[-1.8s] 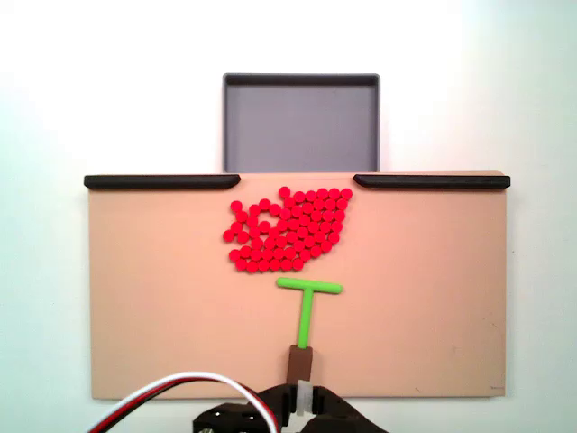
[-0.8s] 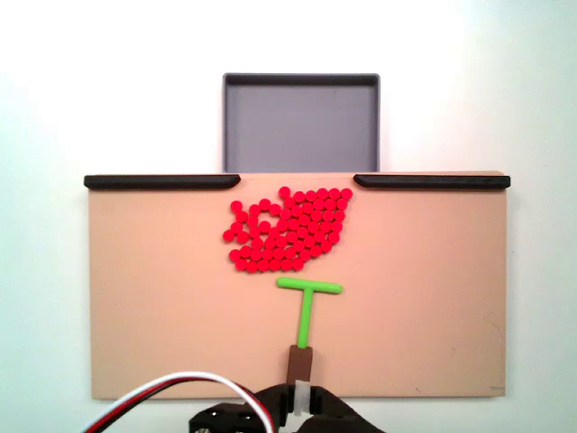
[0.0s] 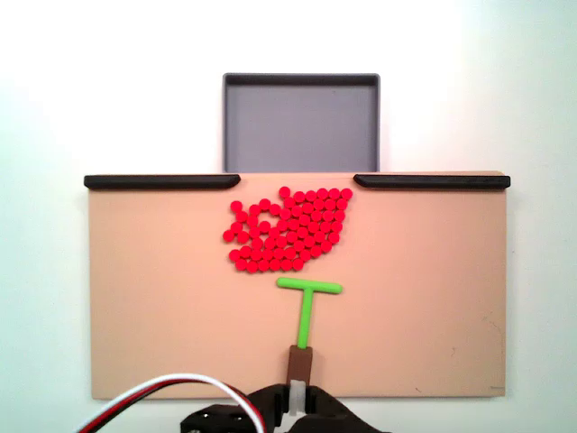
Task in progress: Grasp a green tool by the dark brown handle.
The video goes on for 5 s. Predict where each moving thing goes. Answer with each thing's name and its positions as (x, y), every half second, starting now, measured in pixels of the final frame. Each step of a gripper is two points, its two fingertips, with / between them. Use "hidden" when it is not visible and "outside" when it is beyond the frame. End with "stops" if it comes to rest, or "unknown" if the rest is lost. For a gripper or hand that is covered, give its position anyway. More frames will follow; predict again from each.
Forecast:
black robot gripper: (294, 382)/(301, 382) (294, 382)/(301, 382) (294, 382)/(301, 382) (297, 401)/(304, 402) (300, 405)/(307, 406) (301, 385)/(307, 386) (298, 372)/(307, 373) (277, 374)/(312, 377) (276, 367)/(319, 373) (281, 364)/(321, 371) (282, 364)/(319, 370)

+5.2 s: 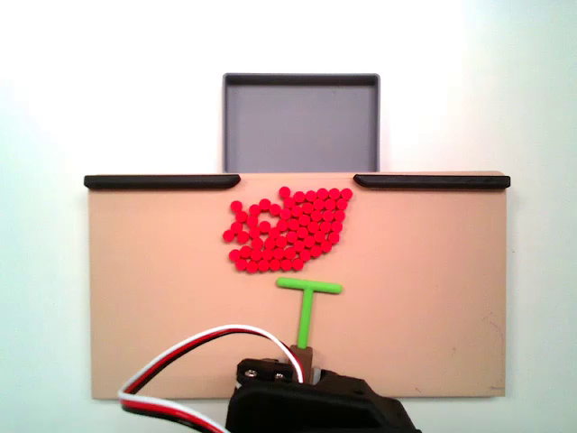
green T-shaped tool with brown handle: (305, 332) (307, 333) (303, 332) (303, 332) (307, 336) (310, 340) (314, 345) (310, 343) (303, 345) (307, 345) (308, 345)
black robot gripper: (282, 364)/(317, 369) (288, 364)/(317, 369) (285, 364)/(313, 368) (285, 364)/(313, 368) (288, 370)/(318, 373) (291, 375)/(322, 379) (294, 380)/(327, 384) (291, 377)/(325, 381) (285, 379)/(318, 382) (290, 379)/(323, 382) (291, 380)/(324, 382)

